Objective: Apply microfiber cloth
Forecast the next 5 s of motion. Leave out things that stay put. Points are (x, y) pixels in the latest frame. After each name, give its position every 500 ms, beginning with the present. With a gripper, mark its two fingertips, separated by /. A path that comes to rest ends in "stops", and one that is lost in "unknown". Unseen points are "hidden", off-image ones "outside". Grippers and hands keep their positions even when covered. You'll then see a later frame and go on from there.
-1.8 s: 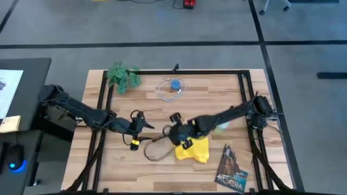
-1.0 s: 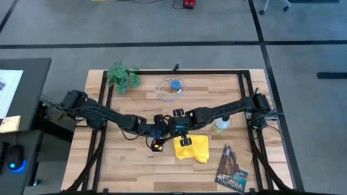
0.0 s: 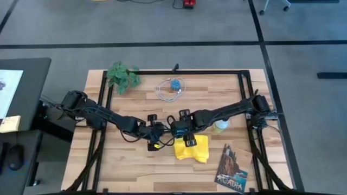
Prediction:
black smartphone: (166, 130) (159, 128) (158, 128) (159, 130) (160, 131) (165, 132) (166, 131) (166, 132) (167, 131) (166, 128) (166, 125)
yellow microfiber cloth: (191, 148) (191, 148) (191, 148) (190, 148) (182, 147) (170, 132) (176, 131) (178, 128) (170, 133) (167, 136) (166, 137)
left gripper: (165, 129)/(165, 132) (158, 129)/(157, 132) (156, 131)/(155, 133) (157, 132)/(157, 134) (158, 133)/(158, 135) (163, 134)/(162, 136) (164, 134)/(163, 136) (164, 134)/(163, 136) (164, 133)/(164, 135) (164, 130)/(164, 133) (163, 127)/(163, 130)
right gripper: (170, 125)/(172, 138) (184, 138)/(184, 150) (189, 143)/(188, 154) (188, 145)/(187, 150) (181, 144)/(180, 146) (171, 131)/(169, 133) (175, 128)/(174, 131) (176, 125)/(175, 127) (171, 130)/(169, 132) (168, 133)/(167, 135) (167, 135)/(167, 137)

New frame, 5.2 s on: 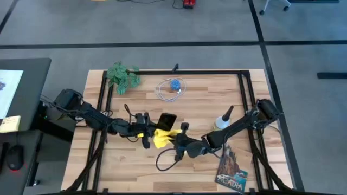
black smartphone: (165, 123) (167, 123) (168, 126) (168, 131) (168, 131) stops
yellow microfiber cloth: (166, 138) (165, 136) (173, 127) (180, 119) (178, 126) (171, 133) (172, 129) (171, 131) (173, 127) (174, 126) (172, 131)
left gripper: (163, 126)/(163, 128) (165, 125)/(165, 127) (165, 128)/(165, 131) (165, 133)/(165, 135) (166, 132)/(165, 135) stops
right gripper: (167, 136)/(166, 138) (167, 133)/(166, 135) (173, 124)/(172, 126) (179, 116)/(178, 118) (179, 124)/(178, 126) (174, 130)/(173, 132) (173, 126)/(172, 128) (170, 128)/(169, 131) (171, 125)/(169, 127) (172, 122)/(170, 124) (171, 128)/(169, 129)

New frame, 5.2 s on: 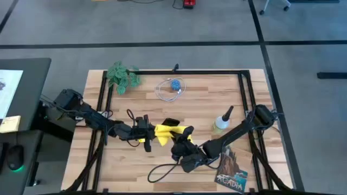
yellow microfiber cloth: (171, 133) (181, 122) (171, 127) (165, 131) (173, 132) (165, 139) (175, 151) (185, 159) stops
right gripper: (170, 131)/(169, 133) (180, 118)/(178, 120) (171, 124)/(170, 126) (166, 130)/(165, 132) (173, 130)/(171, 132) (168, 139)/(167, 141) (174, 149)/(173, 152) (192, 152)/(190, 160) (226, 146)/(218, 162) (230, 125)/(220, 134) (229, 114)/(218, 122)

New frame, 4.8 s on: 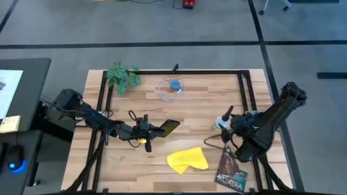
black smartphone: (168, 128) (168, 128) (168, 127) (169, 121) (169, 118) (170, 120) (169, 122) (164, 126) (153, 128) (150, 132) (147, 129)
yellow microfiber cloth: (187, 160) (187, 160) (187, 160) (184, 161) (181, 162) (181, 162) (181, 162) (181, 162) (179, 162) (172, 157) (166, 149)
spray bottle with black nozzle: (222, 122) (222, 122) (215, 128) (197, 139) (187, 142) (187, 139) (187, 139) (187, 139) (187, 138) (186, 137) (184, 136)
left gripper: (165, 130)/(165, 132) (165, 130)/(165, 132) (165, 128)/(165, 131) (166, 122)/(166, 124) (167, 120)/(167, 122) (167, 122)/(167, 124) (166, 123)/(166, 125) (161, 127)/(161, 129) (150, 129)/(150, 131) (147, 132)/(147, 134) (143, 130)/(143, 132)
right gripper: (230, 114)/(219, 124) (226, 115)/(216, 121) (217, 121)/(210, 125) (198, 130)/(192, 134) (187, 133)/(180, 140) (191, 133)/(184, 146) (197, 135)/(191, 150) (199, 154)/(190, 167) (171, 158)/(167, 164) (159, 152)/(157, 154) (153, 143)/(150, 148)

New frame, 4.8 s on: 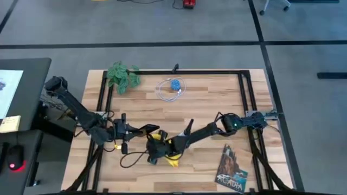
black smartphone: (147, 130) (146, 129) (149, 130) (158, 141) (162, 134) (164, 127) (165, 127) (167, 128) (167, 128) (169, 128) (171, 127)
yellow microfiber cloth: (167, 149) (164, 149) (163, 149) (164, 149) (165, 145) (166, 141) (166, 141) (168, 141) (168, 141) (169, 143) (171, 144)
spray bottle with black nozzle: (184, 136) (184, 137) (184, 138) (184, 138) (184, 138) (184, 138) (184, 137) (185, 136) (187, 137) (190, 145) (193, 158)
left gripper: (144, 131)/(144, 133) (143, 129)/(143, 131) (146, 131)/(146, 133) (155, 141)/(155, 143) (160, 135)/(160, 137) (162, 128)/(162, 131) (163, 128)/(163, 131) (164, 129)/(164, 131) (165, 129)/(165, 132) (167, 129)/(167, 131) (169, 128)/(169, 130)
right gripper: (153, 141)/(151, 144) (152, 146)/(149, 153) (164, 158)/(157, 169) (189, 159)/(183, 167) (200, 149)/(193, 157) (200, 140)/(191, 150) (193, 127)/(182, 135) (190, 127)/(181, 132) (190, 130)/(182, 136) (192, 138)/(184, 146) (195, 150)/(188, 158)

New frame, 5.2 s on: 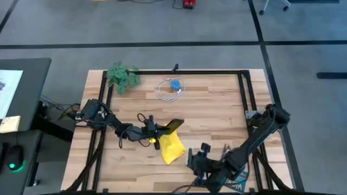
spray bottle with black nozzle: (195, 162) (189, 160) (183, 157) (186, 152) (187, 150) (187, 149) (187, 151) (187, 152) (187, 153) (187, 152) (189, 150)
right gripper: (196, 155)/(189, 164) (190, 151)/(184, 160) (184, 147)/(179, 156) (188, 140)/(183, 148) (189, 139)/(184, 147) (188, 138)/(183, 147) (187, 139)/(183, 148) (186, 140)/(182, 149) (185, 142)/(181, 151) (187, 141)/(182, 152) (190, 139)/(184, 149)

